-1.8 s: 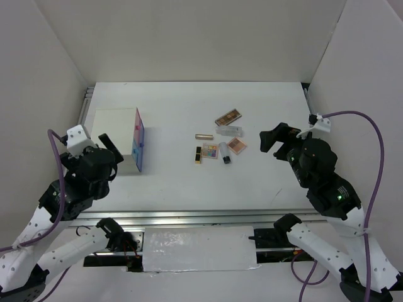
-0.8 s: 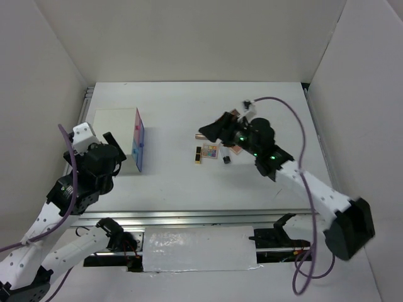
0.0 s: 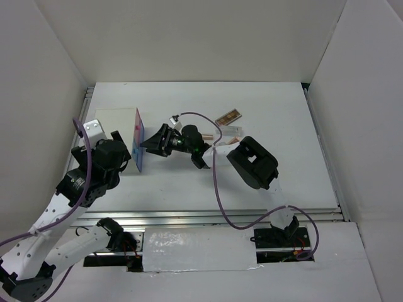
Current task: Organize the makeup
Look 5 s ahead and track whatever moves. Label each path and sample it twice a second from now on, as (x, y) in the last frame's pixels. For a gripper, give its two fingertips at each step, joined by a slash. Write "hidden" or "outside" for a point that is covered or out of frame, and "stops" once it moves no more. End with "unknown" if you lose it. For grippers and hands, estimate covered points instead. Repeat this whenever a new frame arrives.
light blue drawer: (135, 151) (135, 151) (135, 151) (135, 151) (139, 150) (146, 149) stops
robot's right gripper: (141, 145)/(146, 150) (138, 146)/(141, 150) (134, 150)/(137, 153) (135, 151)/(136, 153) (144, 150)/(145, 152) (157, 148)/(158, 150) (162, 146)/(163, 149) (173, 135)/(181, 141) (190, 141)/(207, 143) (196, 155)/(209, 155) (193, 160)/(202, 159)

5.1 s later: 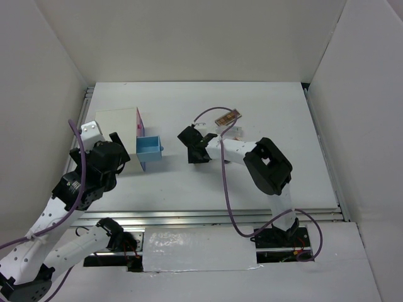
black and gold lipstick: hidden hidden (159, 135) (147, 136) (146, 144) (145, 148) stops
gold lipstick tube: hidden hidden hidden hidden hidden hidden hidden (204, 137) (203, 139) (203, 139) (177, 125)
robot's right gripper: (194, 160)/(201, 160) (189, 152)/(194, 151) (170, 144)/(173, 140) (153, 142)/(155, 137) (152, 149)/(155, 140) (159, 139)/(167, 127) (186, 121)/(196, 111) (196, 135)/(204, 127) (202, 142)/(206, 137) (203, 141)/(205, 139) (188, 124)/(191, 121)

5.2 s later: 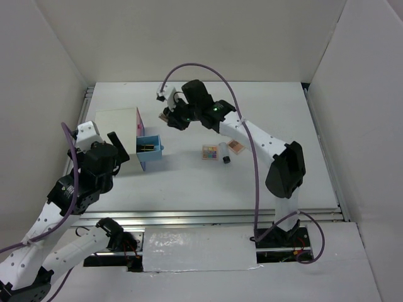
light blue drawer: (149, 149) (149, 149) (149, 149) (149, 149) (149, 149) (143, 150) (139, 150) stops
gold lipstick tube: (166, 119) (140, 133) (146, 149) hidden hidden hidden hidden hidden hidden hidden hidden
robot's right gripper: (170, 124)/(171, 120) (142, 137)/(143, 133) (142, 146)/(145, 133) (172, 128)/(172, 128) (162, 138)/(162, 138) (151, 147)/(151, 147) (141, 149)/(141, 149) (139, 153)/(139, 153) (152, 138)/(159, 140) (146, 125)/(150, 129) (138, 124)/(140, 128)

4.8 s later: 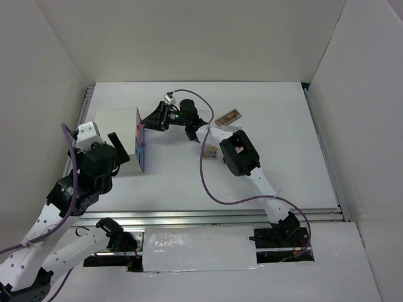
pink drawer: (139, 126) (139, 126) (139, 126) (142, 127) (150, 127) (152, 127) stops
frosted bottle with black cap: (225, 153) hidden hidden (225, 153) (225, 153) (225, 153) (225, 153) (225, 153) (225, 153) (225, 153) (215, 135)
robot's right gripper: (141, 123)/(144, 127) (138, 127)/(140, 130) (137, 127)/(138, 129) (143, 128)/(144, 130) (158, 127)/(159, 128) (163, 127)/(164, 129) (167, 124)/(171, 130) (195, 104)/(208, 110) (220, 152)/(233, 152) (221, 159)/(230, 159) (219, 148)/(227, 147)

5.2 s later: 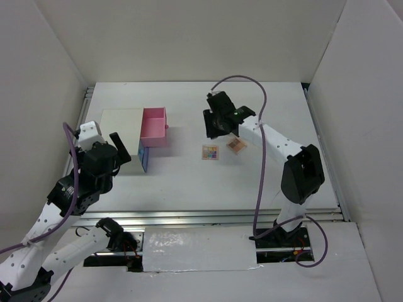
frosted bottle with black cap: (211, 128) (165, 113) (154, 121) hidden hidden (144, 129) stops
clear plastic bottle: hidden (229, 131) hidden (229, 131) (229, 131) (229, 131) (229, 131) (227, 132) (226, 133) (217, 122) (197, 98)
square brown eyeshadow palette: (236, 146) (236, 146) (236, 146) (236, 146) (236, 146) (236, 146) (237, 146) (237, 148) (235, 151) (231, 156) (231, 156)
robot's right gripper: (208, 135)/(216, 133) (162, 119)/(170, 119) (147, 123)/(160, 124) (175, 105)/(194, 108) (219, 133)/(236, 126) (231, 129)/(244, 120) (224, 134)/(235, 126) (224, 136)/(233, 129) (225, 138)/(231, 132) (224, 139)/(229, 133) (199, 102)/(207, 99)

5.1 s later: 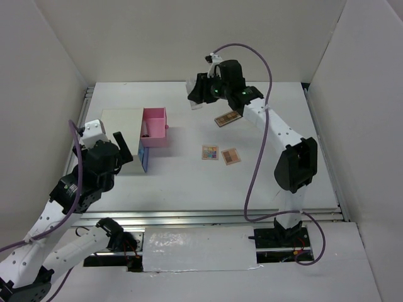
pink drawer: (154, 127) (154, 127) (154, 127) (154, 127) (154, 127) (151, 127) (146, 127) (143, 127) stops
clear plastic bottle: (194, 94) (160, 110) (151, 124) (160, 126) (160, 126) (154, 126) hidden hidden hidden hidden hidden
robot's right gripper: (188, 98)/(196, 96) (144, 117)/(152, 119) (138, 109)/(154, 115) (170, 106)/(170, 106) (172, 125)/(172, 125) (159, 124)/(159, 124) (148, 125)/(148, 125) (142, 127)/(142, 127) (151, 142)/(158, 145) (147, 144)/(153, 148) (149, 144)/(154, 148)

